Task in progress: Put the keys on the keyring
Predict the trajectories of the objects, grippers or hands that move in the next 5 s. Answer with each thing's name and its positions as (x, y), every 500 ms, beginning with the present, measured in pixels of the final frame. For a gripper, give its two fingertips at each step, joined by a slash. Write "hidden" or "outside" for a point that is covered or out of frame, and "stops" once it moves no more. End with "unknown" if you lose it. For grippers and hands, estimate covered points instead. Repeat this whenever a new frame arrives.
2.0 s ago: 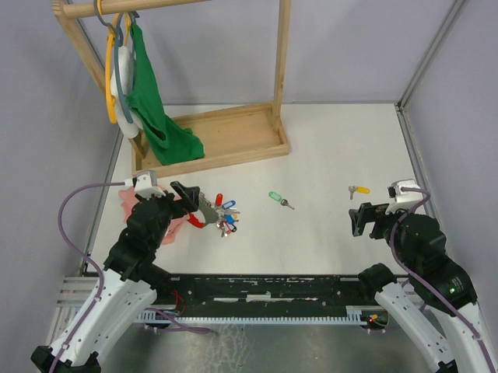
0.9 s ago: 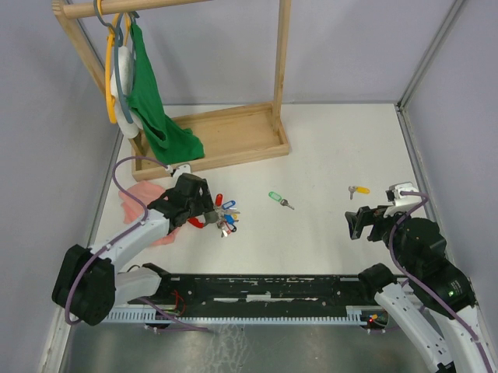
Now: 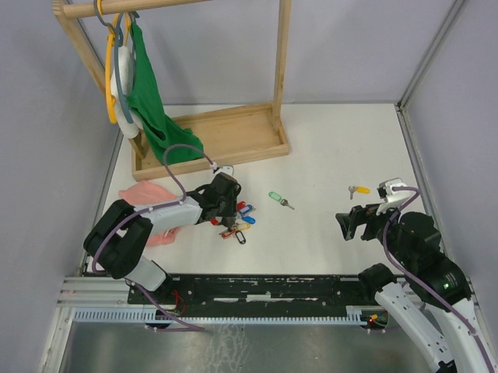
metal keyring holder with red handle and tagged keys: (230, 217) (238, 219) (244, 220) (244, 220) (244, 220) (247, 214) (253, 208) (257, 212) (260, 217) (261, 220) (260, 221)
robot's left gripper: (224, 209)/(235, 210) (235, 217)/(248, 221) (227, 211)/(238, 212) (231, 212)/(239, 213) (230, 214)/(239, 215) (225, 209)/(236, 208) (220, 199)/(236, 199) (225, 189)/(241, 200) (238, 194)/(247, 214) (250, 204)/(252, 214) (249, 212)/(249, 212)
robot's right gripper: (337, 213)/(364, 205) (305, 212)/(326, 203) (273, 208)/(286, 203) (247, 208)/(257, 204) (248, 207)/(248, 207) (253, 203)/(253, 203) (254, 194)/(254, 194) (264, 207)/(264, 207) (264, 207)/(264, 207) (264, 209)/(264, 209) (271, 215)/(271, 215)

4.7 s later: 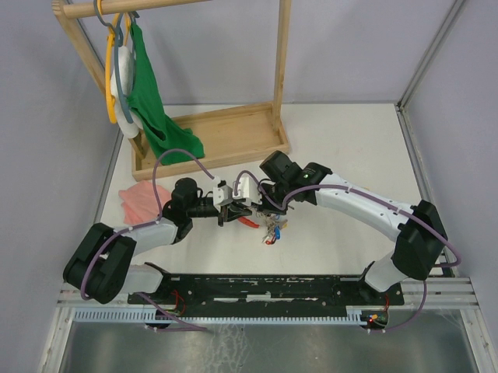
metal keyring holder with red handle and tagged keys: (261, 221) (259, 221) (257, 218) (254, 217) (257, 222) (257, 221) (258, 222) (257, 221) (256, 219) (253, 213) (251, 210)
robot's left gripper: (252, 212)/(252, 212) (244, 214)/(244, 214) (241, 211)/(241, 211) (239, 211)/(239, 211) (245, 219)/(245, 219) (244, 219)/(244, 219) (246, 220)/(246, 220) (244, 218)/(244, 218) (242, 217)/(242, 217) (241, 213)/(241, 213) (240, 211)/(240, 211)
robot's right gripper: (265, 211)/(265, 211) (271, 211)/(271, 211) (278, 200)/(285, 193) (264, 206)/(274, 201) (262, 204)/(271, 204) (256, 211)/(264, 212) (257, 211)/(261, 212) (257, 210)/(260, 210) (267, 217)/(270, 217) (261, 215)/(263, 214) (258, 212)/(261, 210)

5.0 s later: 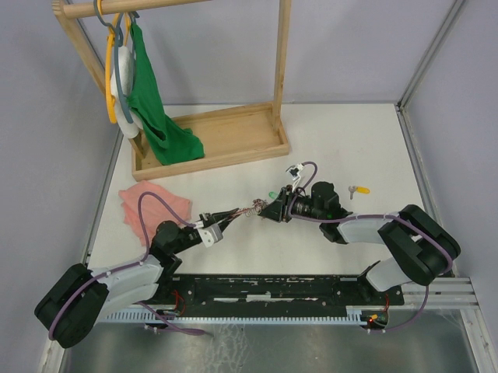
metal keyring holder with red handle and tagged keys: (251, 210) (251, 209) (251, 209) (251, 210) (258, 215) (255, 216) (256, 224) (260, 225) (255, 218) (254, 221) (253, 223)
robot's left gripper: (240, 211)/(240, 211) (240, 210)/(240, 210) (240, 211)/(240, 211) (240, 210)/(241, 213) (238, 207)/(244, 222) (240, 191)/(249, 205) (255, 214)/(258, 219) (267, 233)/(269, 239) (257, 215)/(261, 225) (241, 199)/(247, 206) (242, 198)/(248, 205)
robot's right gripper: (258, 212)/(261, 210) (259, 210)/(261, 207) (259, 208)/(260, 207) (264, 204)/(264, 204) (269, 206)/(269, 206) (261, 199)/(261, 199) (261, 212)/(261, 212) (259, 213)/(259, 213) (258, 208)/(258, 208) (258, 207)/(258, 207) (257, 211)/(257, 211)

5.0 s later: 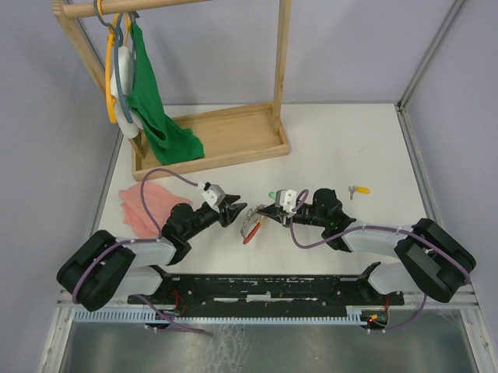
robot's left gripper: (241, 197)/(247, 203) (250, 202)/(255, 211) (250, 206)/(255, 216) (250, 208)/(255, 219) (254, 217)/(256, 222) (259, 226)/(259, 230) (251, 213)/(254, 220) (245, 205)/(249, 212) (249, 208)/(253, 215) (253, 210)/(256, 218) (257, 213)/(258, 216)

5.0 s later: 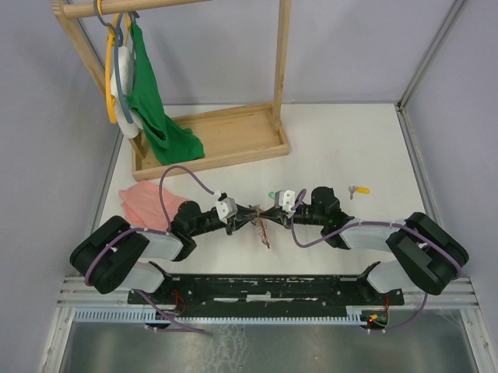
robot's left gripper: (256, 212)/(257, 216) (259, 217)/(259, 217) (258, 214)/(258, 214) (259, 220)/(259, 220) (259, 222)/(259, 222) (257, 219)/(258, 224) (248, 207)/(251, 214) (249, 212)/(252, 219) (250, 216)/(253, 223) (254, 218)/(255, 221) (256, 219)/(256, 220)

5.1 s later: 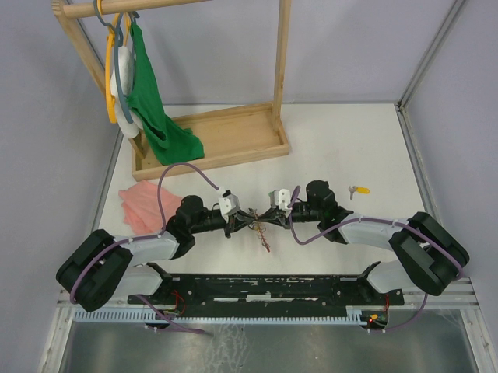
robot's right gripper: (257, 219)/(257, 219) (259, 222)/(259, 218) (260, 222)/(260, 217) (258, 224)/(257, 218) (258, 227)/(257, 221) (258, 230)/(257, 225) (256, 226)/(256, 226) (256, 224)/(256, 224) (256, 223)/(256, 223) (257, 219)/(259, 209) (275, 205)/(282, 199)

